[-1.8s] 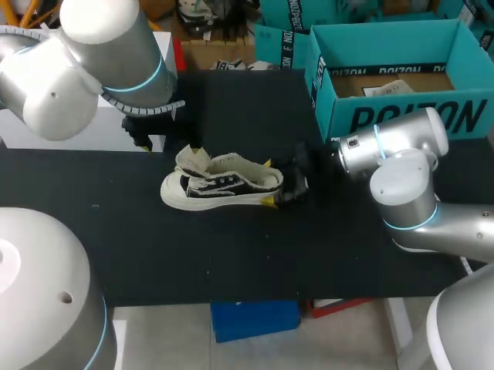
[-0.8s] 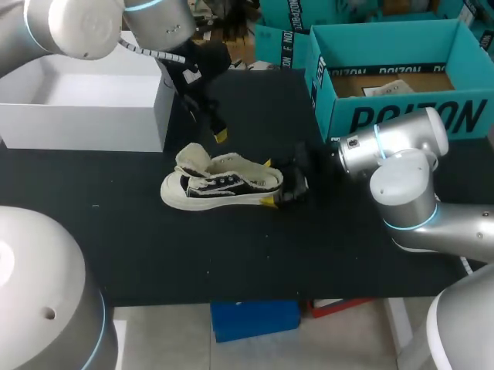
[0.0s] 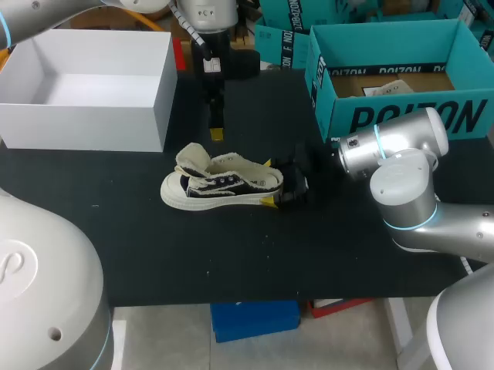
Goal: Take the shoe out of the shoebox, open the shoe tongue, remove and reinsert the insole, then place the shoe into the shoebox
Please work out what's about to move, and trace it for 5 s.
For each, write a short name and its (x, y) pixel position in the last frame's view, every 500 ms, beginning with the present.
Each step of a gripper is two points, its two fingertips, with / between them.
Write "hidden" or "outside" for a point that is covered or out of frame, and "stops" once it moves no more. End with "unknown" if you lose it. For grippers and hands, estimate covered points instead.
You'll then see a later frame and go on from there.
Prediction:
robot's left gripper: (221, 120)/(221, 136) (223, 126)/(223, 128) (223, 131)/(223, 131) (224, 141)/(224, 141) (224, 141)/(224, 141) (225, 146)/(225, 146) (223, 157)/(223, 157) (227, 169)/(227, 169) (230, 183)/(230, 183) (233, 191)/(233, 191) (233, 195)/(233, 195)

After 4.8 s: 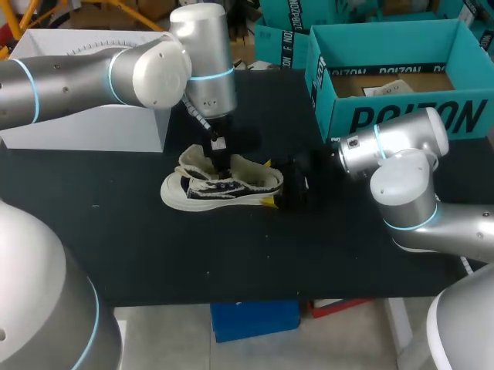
robot's left gripper: (233, 195)/(233, 195) (233, 196)/(233, 196) (231, 194)/(232, 197) (228, 196)/(228, 199) (219, 198)/(219, 201) (218, 195)/(218, 198) (213, 186)/(213, 188) (213, 189)/(213, 189) (219, 195)/(219, 195) (223, 195)/(223, 195) (224, 190)/(224, 190)

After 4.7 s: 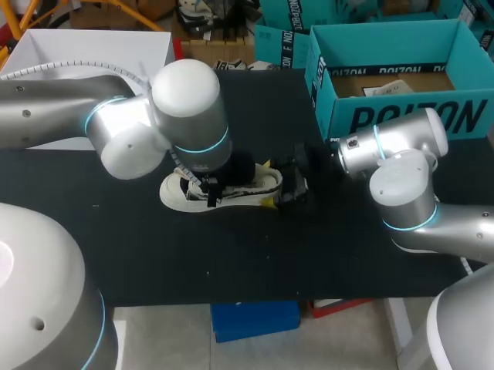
robot's left gripper: (226, 193)/(226, 193) (223, 189)/(223, 189) (221, 185)/(221, 185) (220, 182)/(220, 182) (222, 177)/(222, 177) (224, 171)/(224, 171) (222, 164)/(222, 164) (232, 164)/(232, 164) (230, 167)/(230, 167) (228, 169)/(228, 169) (229, 175)/(229, 175)

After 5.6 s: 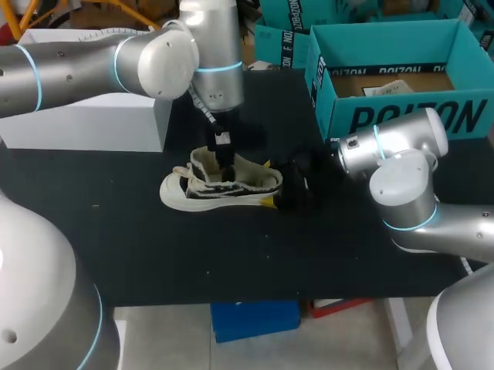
robot's left gripper: (234, 190)/(234, 190) (235, 196)/(235, 196) (231, 199)/(231, 199) (231, 197)/(231, 197) (230, 193)/(231, 197) (230, 192)/(231, 197) (226, 193)/(226, 195) (222, 192)/(223, 196) (217, 188)/(219, 194) (210, 175)/(212, 184) (209, 175)/(210, 185)

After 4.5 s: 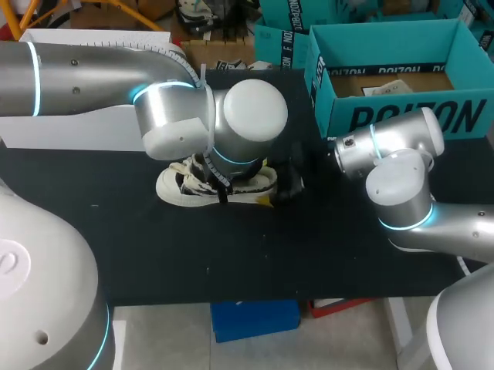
robot's left gripper: (210, 175)/(212, 184) (209, 175)/(210, 185) (211, 184)/(211, 184) (212, 189)/(212, 190) (214, 191)/(214, 192) (218, 191)/(218, 192) (221, 187)/(221, 188) (221, 186)/(221, 186) (221, 182)/(221, 182) stops

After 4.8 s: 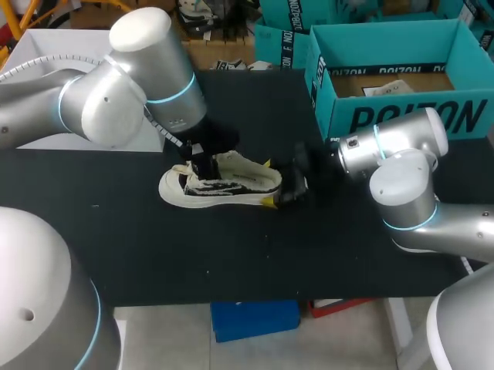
blue and cream insole: (224, 181) (224, 181) (225, 181) (227, 182) (229, 183) (229, 183) (229, 183) (231, 182) (235, 181) (239, 179) (245, 168)
robot's left gripper: (221, 180)/(221, 180) (221, 178)/(221, 178) (219, 175)/(219, 175) (225, 172)/(225, 180) (249, 159)/(246, 185) (265, 168)/(262, 187) (270, 174)/(266, 191) (271, 177)/(269, 190) (270, 180)/(270, 182) (271, 175)/(270, 177) (278, 148)/(278, 150)

